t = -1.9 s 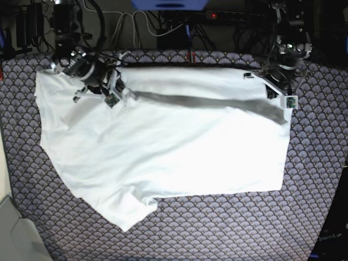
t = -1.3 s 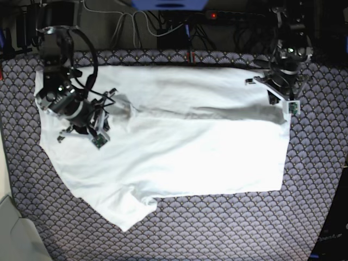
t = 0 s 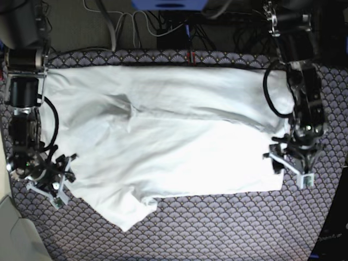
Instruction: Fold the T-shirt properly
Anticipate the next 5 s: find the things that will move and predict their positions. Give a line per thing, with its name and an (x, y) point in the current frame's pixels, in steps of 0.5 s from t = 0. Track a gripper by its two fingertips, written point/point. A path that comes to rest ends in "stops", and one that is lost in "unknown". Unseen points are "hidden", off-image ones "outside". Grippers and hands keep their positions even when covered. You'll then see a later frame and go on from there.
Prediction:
robot's left gripper: (295, 168)/(276, 171) (280, 199)/(261, 202) (280, 189)/(262, 193) (278, 176)/(260, 179) (278, 174)/(260, 177) (283, 170)/(265, 173) (283, 170)/(265, 173) (281, 167)/(269, 170) (275, 170)/(274, 171) (276, 176)/(274, 176) (275, 170)/(273, 170)
robot's right gripper: (73, 177)/(65, 182) (91, 182)/(75, 191) (85, 184)/(69, 191) (69, 174)/(53, 176) (74, 172)/(57, 175) (77, 169)/(61, 172) (81, 169)/(64, 172) (79, 170)/(73, 171) (77, 171)/(74, 172) (75, 175)/(73, 175) (71, 173)/(69, 173)

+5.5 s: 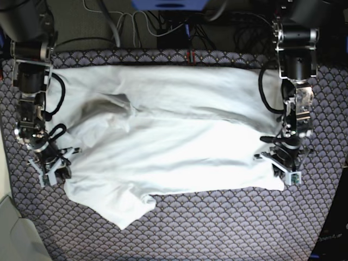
white T-shirt: (161, 133) (161, 129) (160, 127) (160, 122) (159, 116) (157, 113) (154, 109) (152, 106) stops
robot's left gripper: (276, 174)/(274, 175) (283, 174)/(282, 174) (281, 174)/(279, 175) (290, 160)/(289, 160) (292, 149)/(291, 150) (291, 142)/(290, 143) (290, 131)/(289, 132) (289, 122)/(288, 122) (288, 119)/(286, 119) (293, 112)/(283, 116) (290, 109)/(280, 112)
robot's right gripper: (70, 176)/(68, 177) (64, 168)/(62, 168) (59, 164)/(57, 165) (55, 154)/(53, 155) (55, 141)/(53, 142) (47, 134)/(45, 135) (51, 116)/(48, 117) (57, 104)/(54, 104) (59, 97)/(52, 99) (39, 103)/(28, 104) (58, 135)/(45, 139)

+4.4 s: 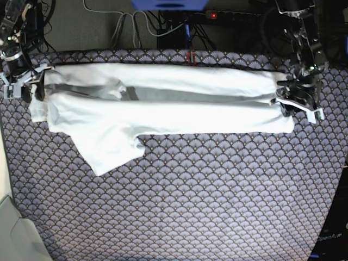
white T-shirt: (151, 105) (151, 105) (151, 105) (151, 105) (151, 105) (151, 105) (151, 104) (154, 102) stops
robot's left gripper: (292, 112)/(283, 116) (292, 112)/(282, 116) (288, 107)/(279, 110) stops
robot's right gripper: (44, 99)/(33, 100) (47, 121)/(35, 124) (90, 156)/(76, 162) (98, 160)/(85, 166) (95, 159)/(83, 163) (96, 158)/(94, 158) (83, 155)/(81, 156) (71, 133)/(69, 135) (52, 116)/(50, 117) (58, 104)/(56, 105) (47, 133)/(30, 139)

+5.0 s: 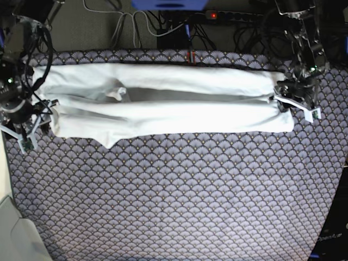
robot's right gripper: (47, 133)/(30, 139) (67, 132)/(52, 140) (71, 127)/(56, 135) (62, 134)/(60, 135) (54, 120)/(52, 121) (54, 101)/(52, 102) (65, 93)/(63, 93) (69, 79)/(67, 80) (94, 66)/(92, 67) (90, 77)/(88, 78) (92, 73)/(77, 82)

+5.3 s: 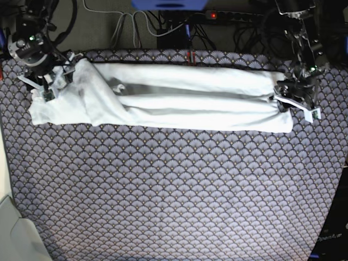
robot's right gripper: (71, 80)/(52, 87) (65, 82)/(46, 88) (63, 89)/(44, 96) (64, 103)/(45, 110) (62, 103)/(46, 107) (43, 98)/(27, 100) (38, 108)/(20, 111) (60, 107)/(40, 111) (71, 109)/(53, 113) (76, 98)/(59, 102) (77, 98)/(60, 102)

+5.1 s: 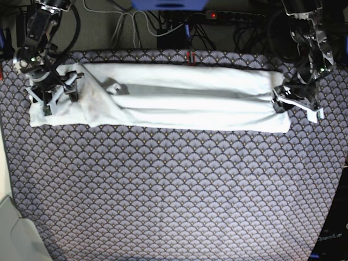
white T-shirt: (159, 97) (159, 97) (159, 97) (151, 98) (141, 100) (126, 97) (123, 97) stops
robot's left gripper: (286, 106)/(275, 111) (286, 102)/(274, 106) (273, 104)/(269, 104) (259, 115)/(255, 115) (234, 120)/(230, 120) (184, 114)/(180, 112) (150, 112)/(146, 110) (146, 105)/(142, 103) (134, 127)/(115, 116) (212, 119)/(192, 114) (226, 115)/(199, 111)
robot's right gripper: (77, 98)/(60, 102) (77, 98)/(60, 102) (77, 98)/(60, 102) (77, 98)/(60, 102) (76, 98)/(59, 102) (75, 98)/(58, 102) (74, 98)/(57, 102) (74, 98)/(57, 102) (74, 98)/(58, 102) (65, 102)/(47, 107) (42, 111)/(23, 114)

